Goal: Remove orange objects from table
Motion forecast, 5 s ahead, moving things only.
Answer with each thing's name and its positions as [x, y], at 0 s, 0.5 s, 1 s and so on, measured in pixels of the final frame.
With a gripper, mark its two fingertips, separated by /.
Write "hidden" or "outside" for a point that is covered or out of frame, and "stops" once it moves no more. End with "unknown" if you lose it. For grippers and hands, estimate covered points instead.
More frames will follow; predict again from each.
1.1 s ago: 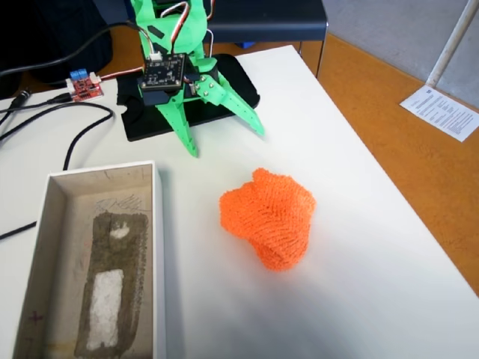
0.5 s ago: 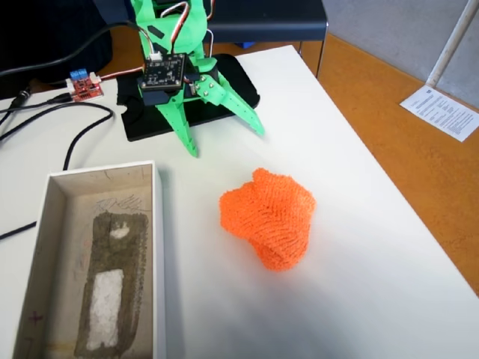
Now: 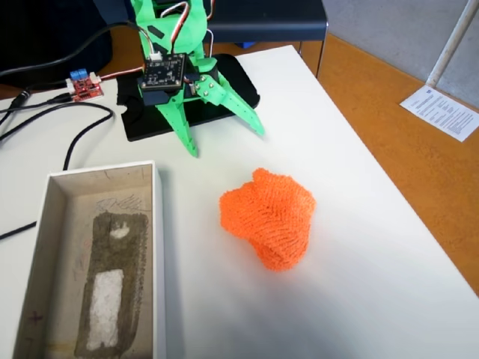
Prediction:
orange knitted cloth: [269, 218] [269, 218] [269, 218] [269, 218] [269, 218] [269, 218] [267, 225] [263, 236] [242, 222] [9, 91] [14, 131]
green robot gripper: [196, 156]/[263, 134] [196, 156]/[263, 134] [196, 156]/[263, 134] [196, 156]/[263, 134] [202, 155]/[275, 124] [192, 157]/[287, 113] [216, 215]/[276, 180] [227, 241]/[243, 224] [193, 210]/[221, 197] outside outside

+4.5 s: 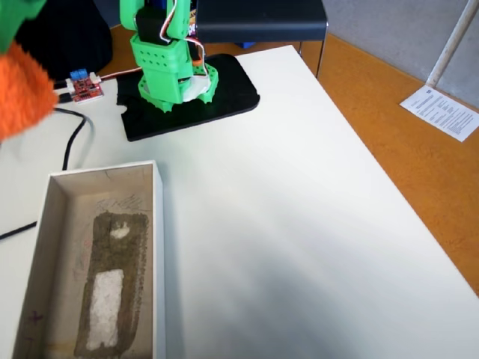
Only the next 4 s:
orange knitted cloth: [9, 91] [14, 131] [20, 171] [44, 200] [144, 180] hidden hidden hidden hidden
green robot gripper: outside outside outside [25, 199]/[49, 190] [94, 164]/[124, 153] outside outside outside [183, 158]/[257, 133]

